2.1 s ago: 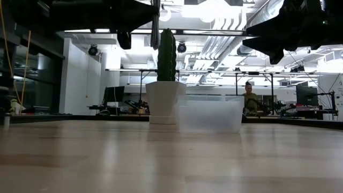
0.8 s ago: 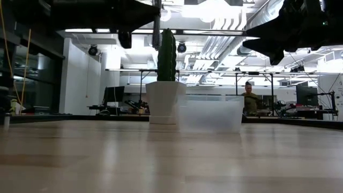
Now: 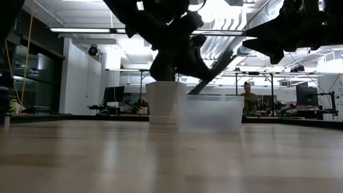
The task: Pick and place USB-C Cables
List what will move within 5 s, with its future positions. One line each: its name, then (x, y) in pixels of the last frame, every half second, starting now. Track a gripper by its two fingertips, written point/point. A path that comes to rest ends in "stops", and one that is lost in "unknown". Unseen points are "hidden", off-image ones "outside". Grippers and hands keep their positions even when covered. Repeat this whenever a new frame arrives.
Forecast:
gray braided USB-C cable: (211, 75) (207, 100) (207, 109) (207, 117) stops
robot's left gripper: (210, 79)/(210, 79) (206, 102)/(206, 102) (200, 107)/(200, 107) (204, 103)/(201, 108) (202, 72)/(197, 81) (176, 6)/outside outside stops
robot's right gripper: (245, 34)/(242, 43) (244, 34)/(242, 43) (245, 34)/(242, 43) (245, 34)/(242, 43) (245, 35)/(242, 44) (245, 34)/(242, 43) (245, 28)/(242, 38) (245, 14)/(239, 27) outside outside outside

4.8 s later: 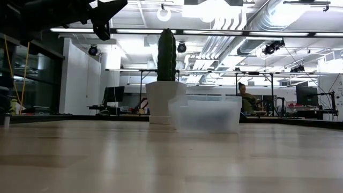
black coiled USB-C cable: hidden hidden hidden hidden hidden hidden (265, 13) (242, 21) (235, 20) (232, 21) (229, 25)
robot's right gripper: outside outside outside outside outside outside (301, 31)/(301, 31) (223, 26)/(223, 27) (233, 14)/(233, 15) (225, 20)/(225, 21) (224, 23)/(224, 23)

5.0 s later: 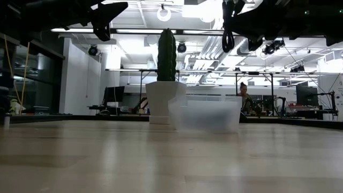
black coiled USB-C cable: (229, 25) (229, 25) (229, 26) (210, 50) (193, 81) (195, 96) (197, 111) (198, 121) stops
robot's right gripper: (224, 23)/(224, 23) (224, 24)/(224, 24) (224, 24)/(224, 24) (200, 39)/(200, 39) (192, 91)/(192, 91) (191, 98)/(194, 99) (192, 98)/(197, 100) (192, 85)/(199, 88) (217, 67)/(223, 66) (226, 58)/(228, 65) (235, 56)/(235, 63)

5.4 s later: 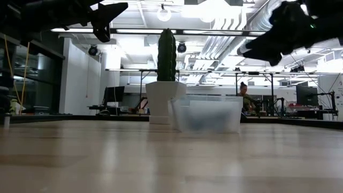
robot's left gripper: (127, 3)/outside (127, 5)/outside (127, 6)/outside (127, 6)/outside (127, 6)/outside (128, 10)/outside (117, 4)/(116, 3) (100, 15)/(100, 15) (97, 23)/(97, 23) (94, 47)/(94, 47) (90, 65)/(90, 65)
robot's right gripper: (245, 47)/(243, 55) (258, 49)/(255, 57) (263, 54)/(260, 62) (263, 57)/(260, 63) (262, 60)/(262, 60) stops

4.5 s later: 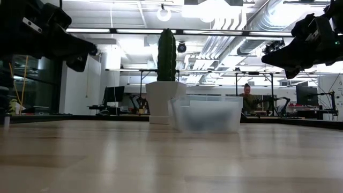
robot's left gripper: (94, 47)/(94, 47) (90, 65)/(90, 65) (86, 75)/(86, 75) (83, 57)/(83, 57) (65, 24)/(65, 24) (67, 25)/(67, 25) stops
robot's right gripper: (262, 60)/(261, 61) (262, 60)/(261, 61) (262, 60)/(261, 61) (262, 60)/(261, 61) (262, 60)/(261, 61) (262, 60)/(261, 61) (262, 60)/(261, 61) (262, 60)/(261, 61) (263, 54)/(263, 55) (264, 45)/(264, 46) (264, 46)/(263, 47)

